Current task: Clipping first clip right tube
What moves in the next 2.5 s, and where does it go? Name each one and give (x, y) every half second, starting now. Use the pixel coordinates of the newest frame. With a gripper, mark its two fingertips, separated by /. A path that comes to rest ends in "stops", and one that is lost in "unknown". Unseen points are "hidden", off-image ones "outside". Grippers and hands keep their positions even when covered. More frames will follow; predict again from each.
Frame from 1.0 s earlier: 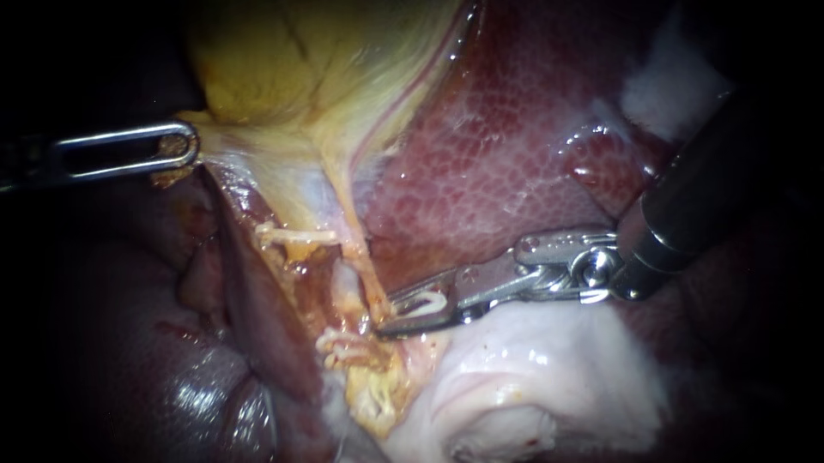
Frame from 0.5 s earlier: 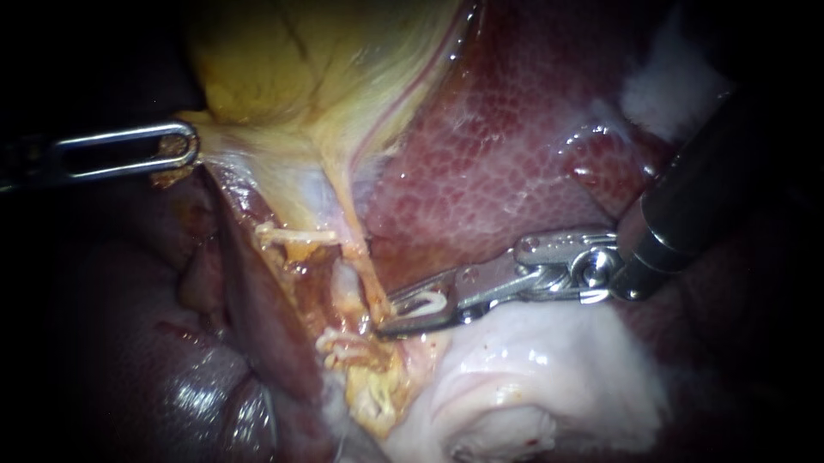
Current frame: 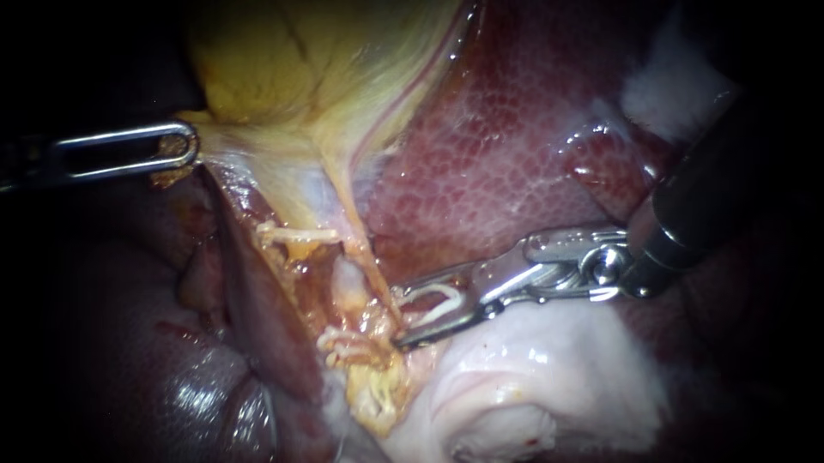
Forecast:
white surgical clip: (427, 307) (424, 324) (420, 340) (416, 356) (404, 355) (397, 354)
right gripper: (394, 343)/(380, 297) (390, 361)/(378, 313) (385, 379)/(376, 329) (381, 397)/(375, 345) (366, 384)/(368, 349) (357, 376)/(364, 351)

